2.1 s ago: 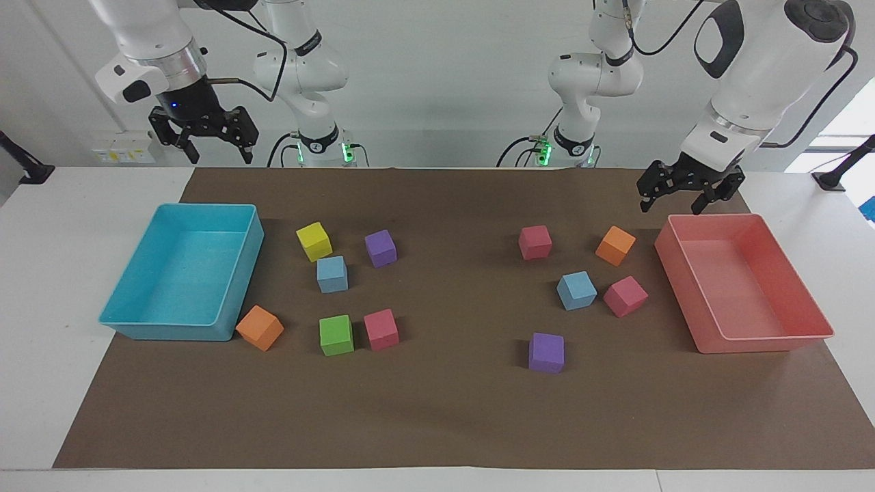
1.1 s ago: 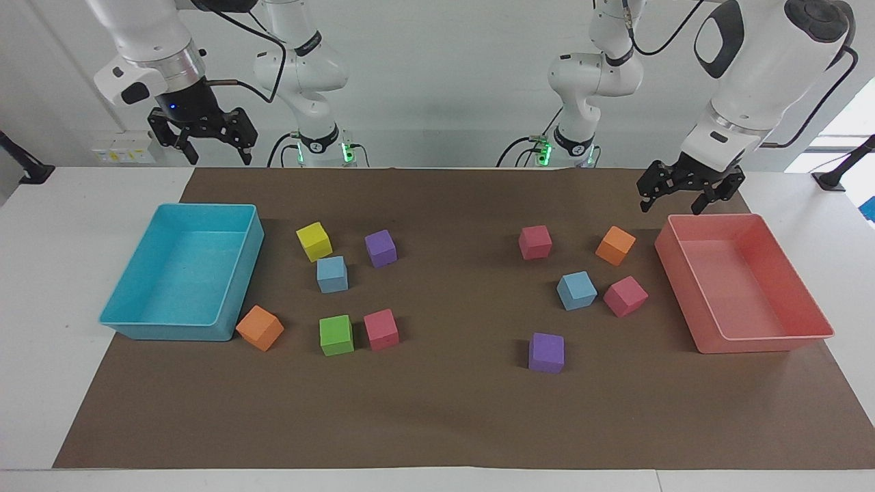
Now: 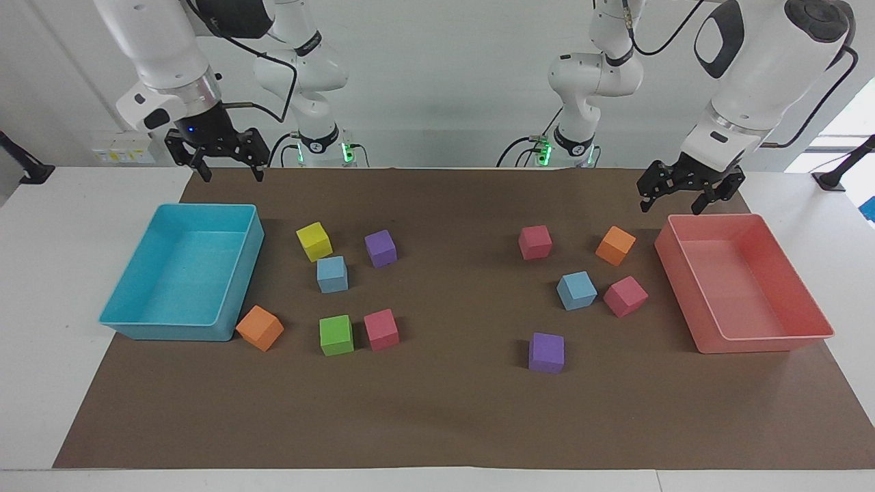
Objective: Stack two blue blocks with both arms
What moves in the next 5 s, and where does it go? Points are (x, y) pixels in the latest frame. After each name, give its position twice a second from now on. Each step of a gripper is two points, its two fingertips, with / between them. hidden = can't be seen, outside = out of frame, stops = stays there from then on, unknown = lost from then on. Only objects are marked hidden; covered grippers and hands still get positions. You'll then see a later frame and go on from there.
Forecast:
blue block: (332, 275) (332, 275) (332, 275) (332, 275) (332, 275) (332, 275) (334, 276) (332, 275) (335, 264) (374, 260) (387, 264)
robot's right gripper: (207, 175)/(256, 175) (251, 223)/(295, 220) (291, 251)/(331, 249) (300, 266)/(338, 264) (307, 275)/(344, 272) (318, 278)/(354, 274) (323, 279)/(347, 277) (322, 279)/(346, 276) (321, 258)/(346, 255) (366, 261)/(392, 260) (417, 273)/(442, 272)

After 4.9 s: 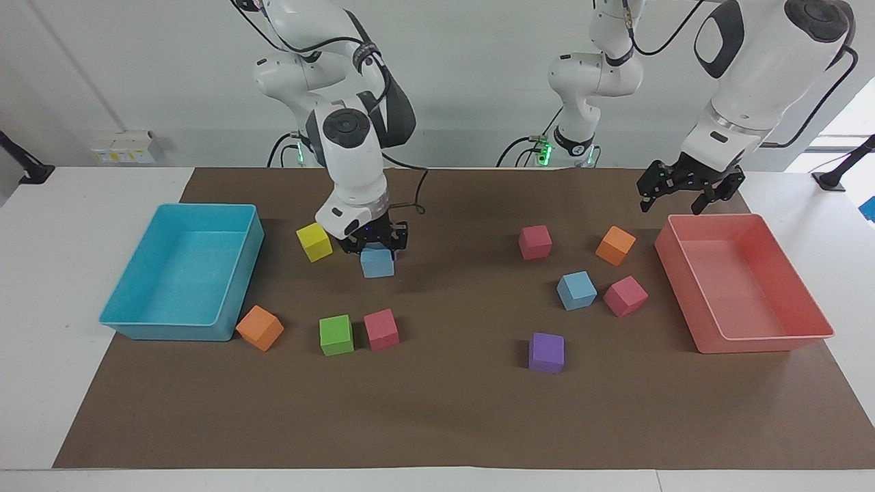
blue block: (377, 261) (444, 279) (459, 287) stops
robot's right gripper: (409, 269)/(434, 269) (445, 282)/(469, 282) (448, 288)/(471, 288) (446, 289)/(469, 289) (445, 289)/(468, 287) (440, 286)/(476, 284) (436, 272)/(476, 270) (415, 255)/(457, 253) (406, 268)/(443, 258) (398, 281)/(426, 267) (410, 283)/(423, 275)

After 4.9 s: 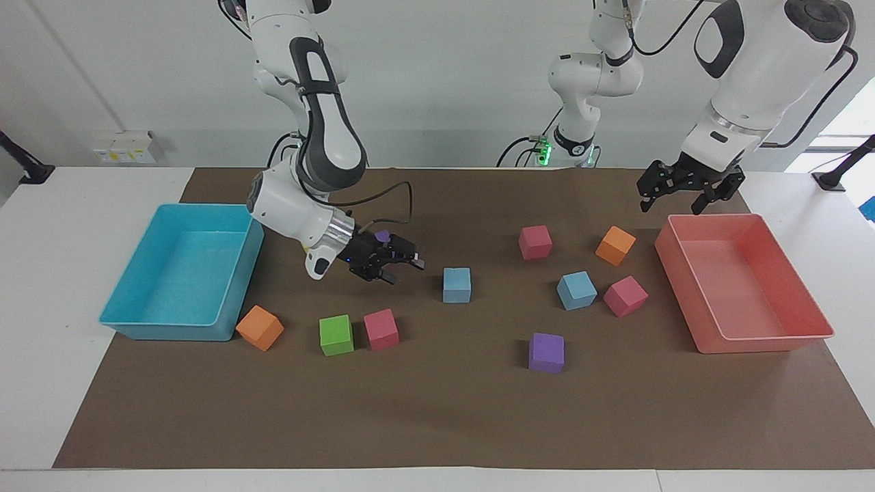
blue block: (577, 290) (577, 290) (577, 290) (577, 290) (577, 290) (577, 290) (577, 290) (577, 290) (578, 289) (572, 283) (553, 272)
robot's left gripper: (648, 209)/(695, 211) (648, 209)/(695, 211) (645, 208)/(692, 210) (639, 205)/(686, 208) (643, 219)/(689, 219) (607, 268)/(650, 268) (578, 301)/(616, 301) (572, 297)/(608, 296) (573, 295)/(597, 294) (572, 285)/(592, 284) (530, 271)/(551, 271)
robot's right gripper: (407, 282)/(423, 273) (417, 282)/(417, 282) (422, 284)/(422, 284) stops

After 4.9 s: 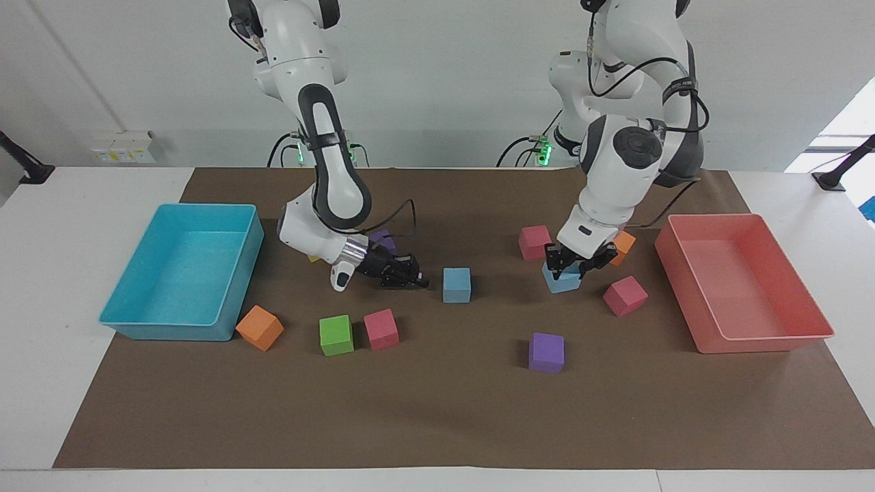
blue block: (561, 275) (509, 258) (470, 261) (454, 271) stops
robot's left gripper: (540, 273)/(561, 273) (482, 260)/(503, 261) (456, 269)/(476, 269) (445, 273)/(465, 274) (445, 274)/(466, 275) (449, 276)/(469, 277) (449, 277)/(469, 277) (441, 274)/(480, 275) (454, 272)/(494, 272) (514, 236)/(556, 236) (571, 217)/(614, 220)
robot's right gripper: (427, 286)/(427, 286) (427, 286)/(427, 286) (427, 286)/(427, 286) (427, 286)/(427, 285) (427, 286)/(427, 285) (427, 286)/(427, 285) (427, 286)/(427, 285) (427, 285)/(427, 285) (427, 285)/(427, 285) (422, 287)/(422, 287) (396, 300)/(415, 288)

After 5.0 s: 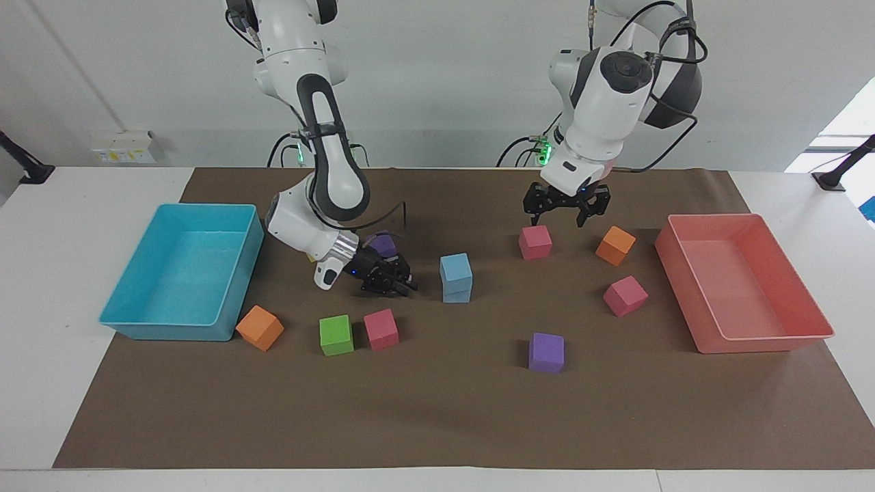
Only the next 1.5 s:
robot's left gripper: (571, 217)/(614, 220) (638, 212)/(682, 214) (675, 201)/(722, 201) (683, 191)/(733, 194)
robot's right gripper: (396, 300)/(415, 288) (371, 303)/(399, 285) (348, 293)/(382, 278) (308, 275)/(347, 268)

